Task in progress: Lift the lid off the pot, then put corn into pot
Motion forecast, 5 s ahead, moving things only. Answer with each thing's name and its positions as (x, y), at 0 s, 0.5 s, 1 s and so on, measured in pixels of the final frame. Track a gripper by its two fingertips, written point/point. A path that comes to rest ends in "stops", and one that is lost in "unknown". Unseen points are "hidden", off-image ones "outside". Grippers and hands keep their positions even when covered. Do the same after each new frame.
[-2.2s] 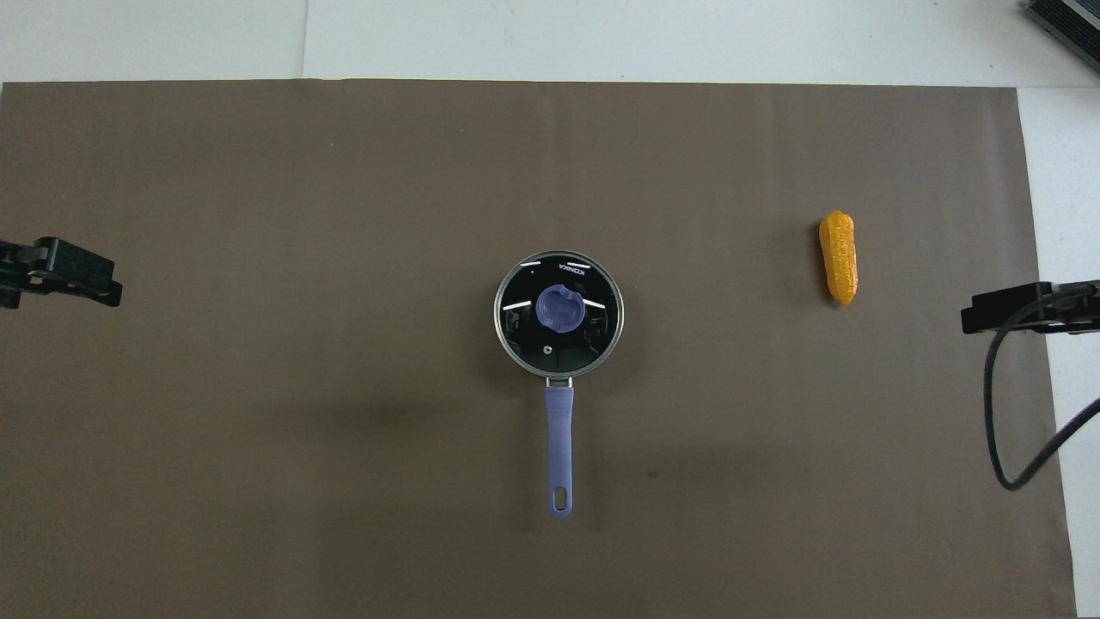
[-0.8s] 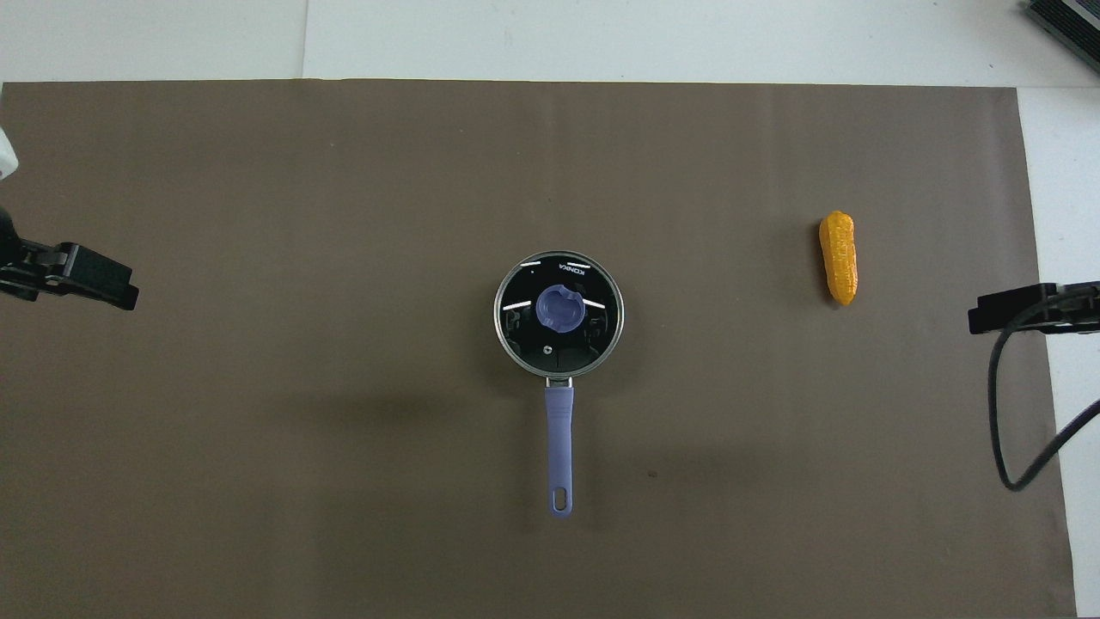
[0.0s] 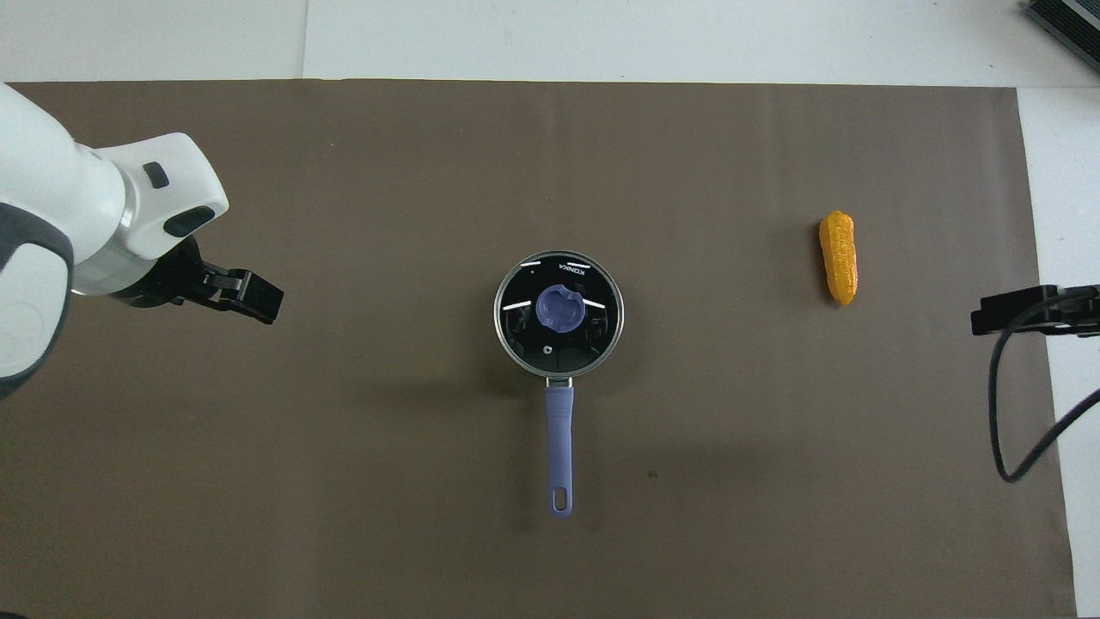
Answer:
glass lid with blue knob: (559, 315) (559, 315) (559, 315) (559, 315) (559, 315) (559, 315) (559, 315) (558, 306) (492, 285) (385, 260) (276, 262)
yellow corn cob: (837, 258) (837, 258) (837, 258) (837, 258) (837, 258) (845, 255) (875, 250) (915, 258) (910, 270) (871, 279) (717, 295)
robot's left gripper: (267, 311)/(183, 295) (391, 323)/(311, 311) (496, 327)/(424, 324) (564, 304)/(493, 309) (584, 296)/(517, 303) (591, 301)/(524, 309) (589, 306)/(532, 313) (585, 303)/(538, 309) (525, 268)/(474, 278) (400, 246)/(349, 256) (293, 250)/(242, 256)
robot's right gripper: (1077, 324)/(980, 322) (976, 264)/(899, 261) (909, 240)/(846, 239) (874, 241)/(816, 240) (870, 240)/(814, 239) (852, 238)/(826, 237) (881, 220)/(853, 221) (918, 231)/(886, 233) (944, 250)/(911, 252) (871, 253)/(837, 259) (723, 270)/(691, 274)

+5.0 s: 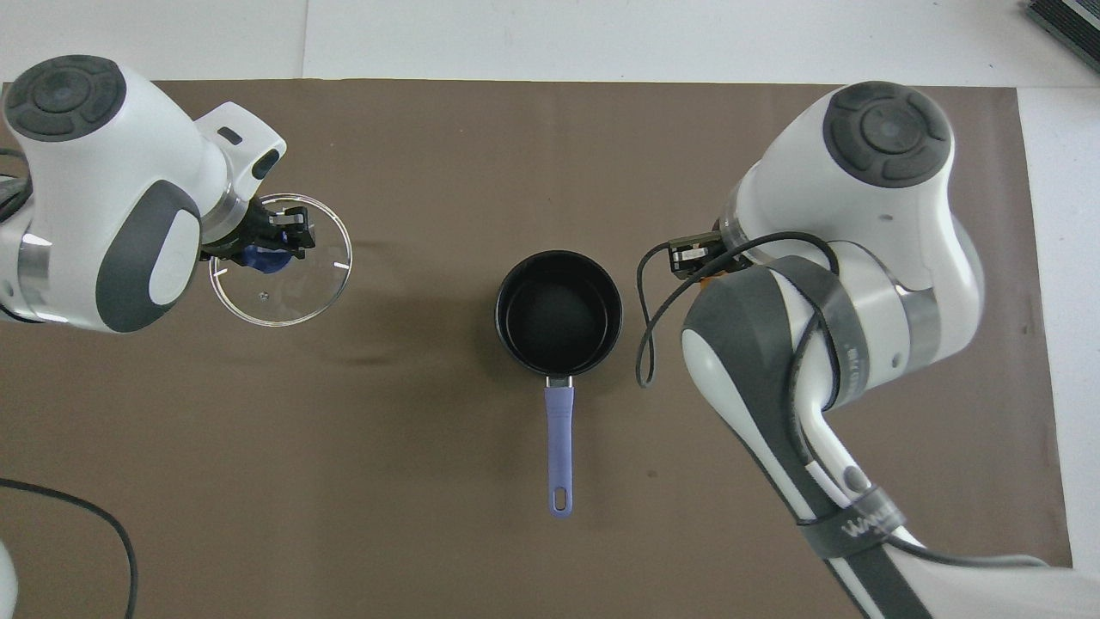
glass lid with blue knob: (280, 260) (198, 301) (193, 330) (206, 349) stops
yellow corn cob: (724, 294) (595, 306) hidden hidden (553, 322) stops
robot's left gripper: (298, 249)/(247, 255) (209, 292)/(160, 296) (200, 324)/(153, 328) (213, 343)/(166, 348) (213, 327)/(147, 332) (242, 295)/(171, 291) (220, 283)/(140, 276) (170, 292)/(80, 287) (144, 291)/(51, 286) stops
robot's right gripper: (730, 269)/(697, 273) (614, 282)/(583, 282) (564, 286)/(535, 285) (571, 303)/(543, 303) (568, 304)/(541, 303) (571, 295)/(544, 294) (561, 301)/(534, 300) (572, 306)/(533, 305) (593, 283)/(530, 278) (706, 256)/(631, 245) (826, 288)/(742, 281)

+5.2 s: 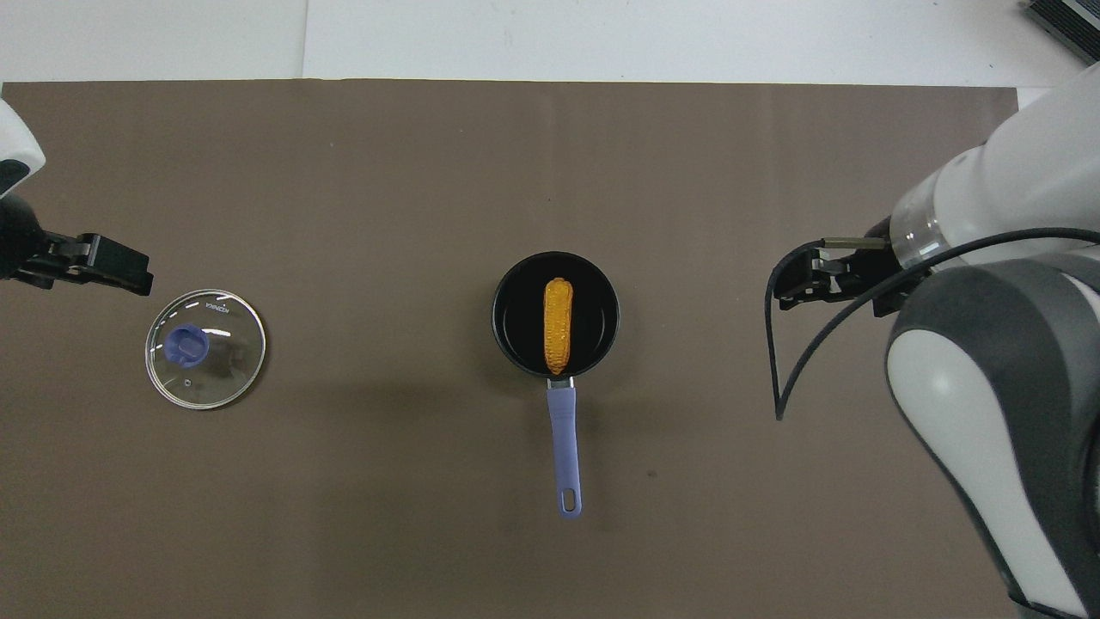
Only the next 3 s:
robot's right gripper: (870, 305)/(784, 298) (948, 334)/(860, 325) (1026, 350)/(941, 339) outside/(1018, 311) outside/(1029, 313) outside/(1020, 316) unknown

